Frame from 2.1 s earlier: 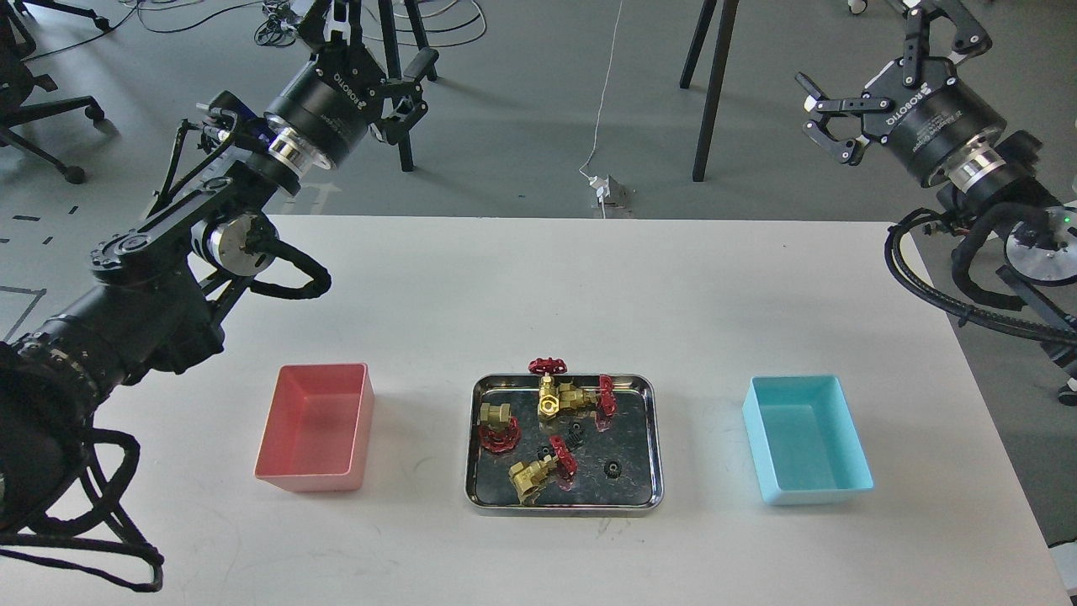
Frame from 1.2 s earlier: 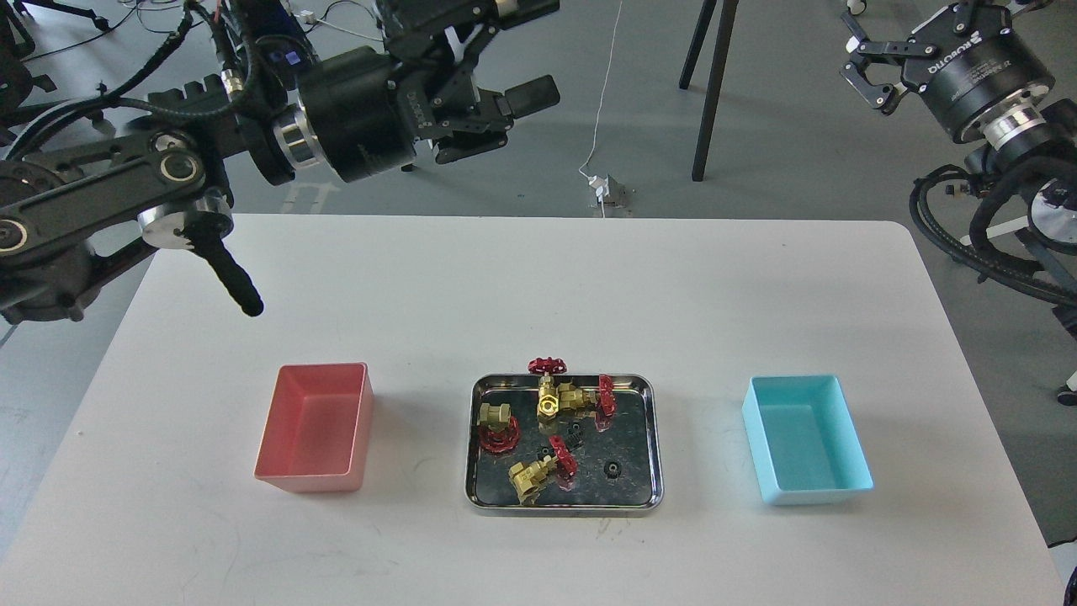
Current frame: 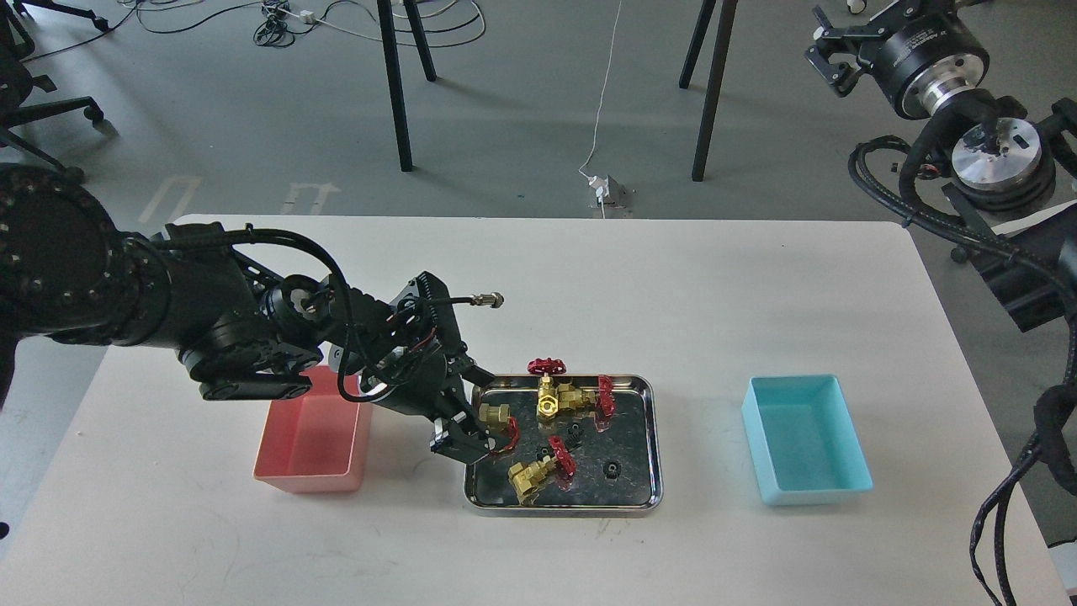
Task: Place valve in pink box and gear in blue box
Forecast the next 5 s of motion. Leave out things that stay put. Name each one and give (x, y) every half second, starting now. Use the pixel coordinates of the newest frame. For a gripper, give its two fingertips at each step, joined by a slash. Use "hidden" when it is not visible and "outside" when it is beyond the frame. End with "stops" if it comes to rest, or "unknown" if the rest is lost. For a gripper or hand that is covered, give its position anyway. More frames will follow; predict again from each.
brass valve with red handwheel: (496, 428) (496, 428) (496, 414) (463, 345) (330, 338) (299, 405) (313, 415) (321, 416) (344, 394) (335, 408) (340, 415)
robot's left gripper: (494, 445)/(478, 391) (487, 443)/(478, 408) (490, 425)/(488, 419) (479, 338)/(477, 332) (312, 332)/(308, 326) (282, 405)/(278, 399) (299, 419)/(294, 411) (309, 435)/(290, 406) (335, 408)/(311, 375) (320, 408)/(318, 405) (326, 426)/(311, 397)
robot's right gripper: outside/(820, 6) outside/(821, 22) outside/(819, 48) outside/(825, 21) outside outside/(809, 20) outside/(808, 43) outside/(807, 57) outside/(799, 55) outside/(805, 60) outside/(798, 70)

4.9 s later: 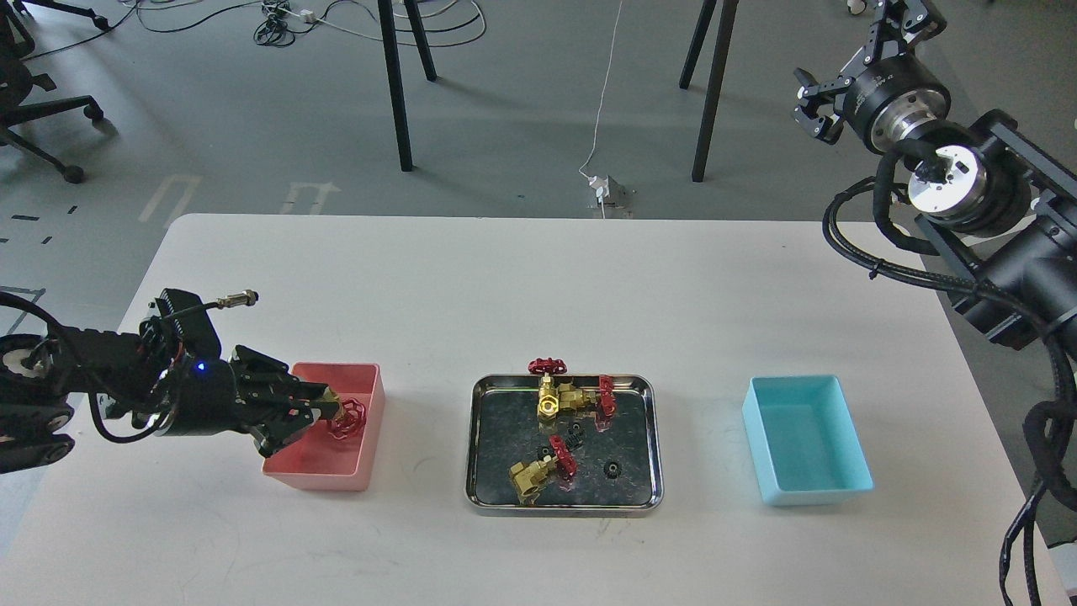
robot's left gripper: (325, 424)/(311, 398) (320, 396)/(293, 357) outside/(364, 59) outside outside outside outside outside/(483, 12) outside/(499, 24) outside/(504, 33) outside/(502, 38)
robot's right gripper: outside/(802, 68) (850, 2)/(792, 74) (594, 177)/(638, 214) (646, 464)/(683, 413) (618, 457)/(635, 424) (615, 458)/(633, 426) (606, 477)/(624, 444) (605, 484)/(623, 452) (602, 484)/(617, 457) stops

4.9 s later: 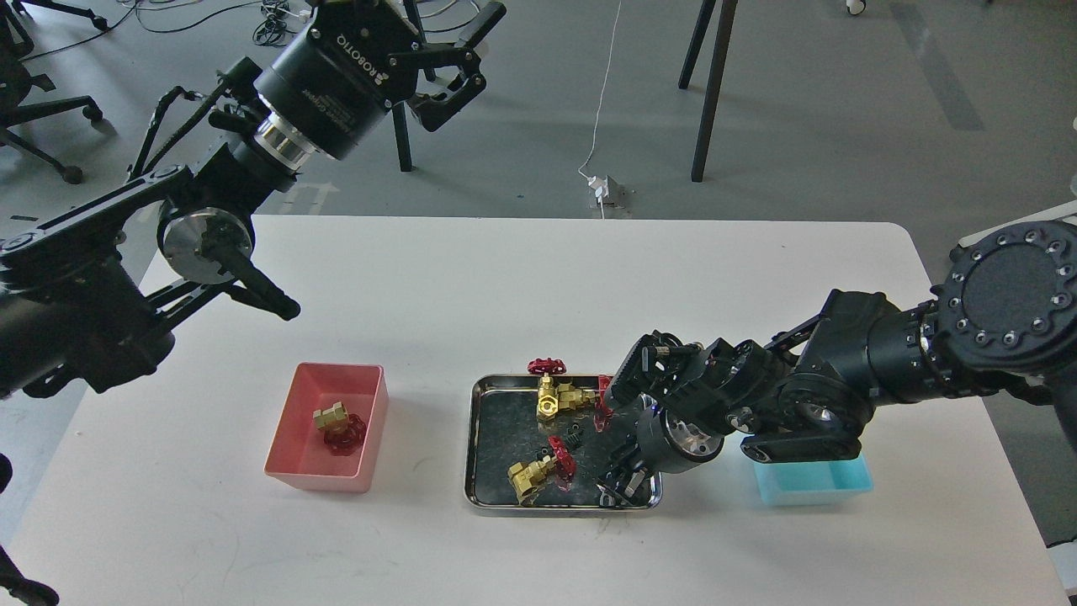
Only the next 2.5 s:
small black gear: (612, 468) (618, 468) (660, 408) (750, 406) (803, 419) (809, 423)
robot's left gripper: outside/(503, 38) outside/(504, 43) outside/(513, 46) outside/(545, 60) outside/(557, 68) outside
robot's right gripper: (606, 480)/(617, 461) (608, 475)/(613, 465) (596, 439)/(602, 429) (779, 402)/(791, 396) (764, 414)/(818, 396) outside/(772, 40)

